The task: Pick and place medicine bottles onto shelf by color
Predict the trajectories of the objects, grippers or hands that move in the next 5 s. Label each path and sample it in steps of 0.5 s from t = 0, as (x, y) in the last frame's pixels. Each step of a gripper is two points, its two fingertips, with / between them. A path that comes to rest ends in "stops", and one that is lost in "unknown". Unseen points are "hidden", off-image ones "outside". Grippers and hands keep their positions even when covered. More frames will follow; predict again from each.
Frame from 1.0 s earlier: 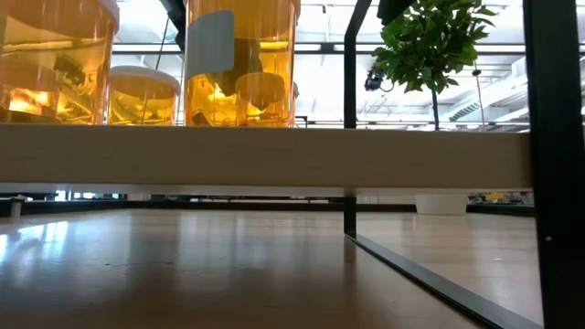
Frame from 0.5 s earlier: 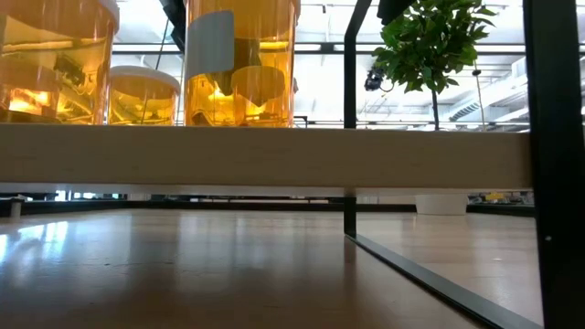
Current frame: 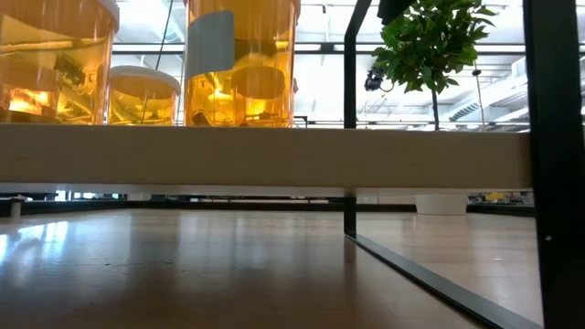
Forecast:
left gripper: (229, 49)/(258, 39) (199, 38)/(206, 37) (169, 51)/(171, 53) (142, 61)/(142, 64) (123, 65)/(123, 69) (115, 65)/(115, 69) stops
right gripper: outside outside (408, 52)/(409, 56) (412, 68)/(413, 72) (420, 94)/(421, 99) (426, 105)/(427, 110) (430, 101)/(431, 105) stops

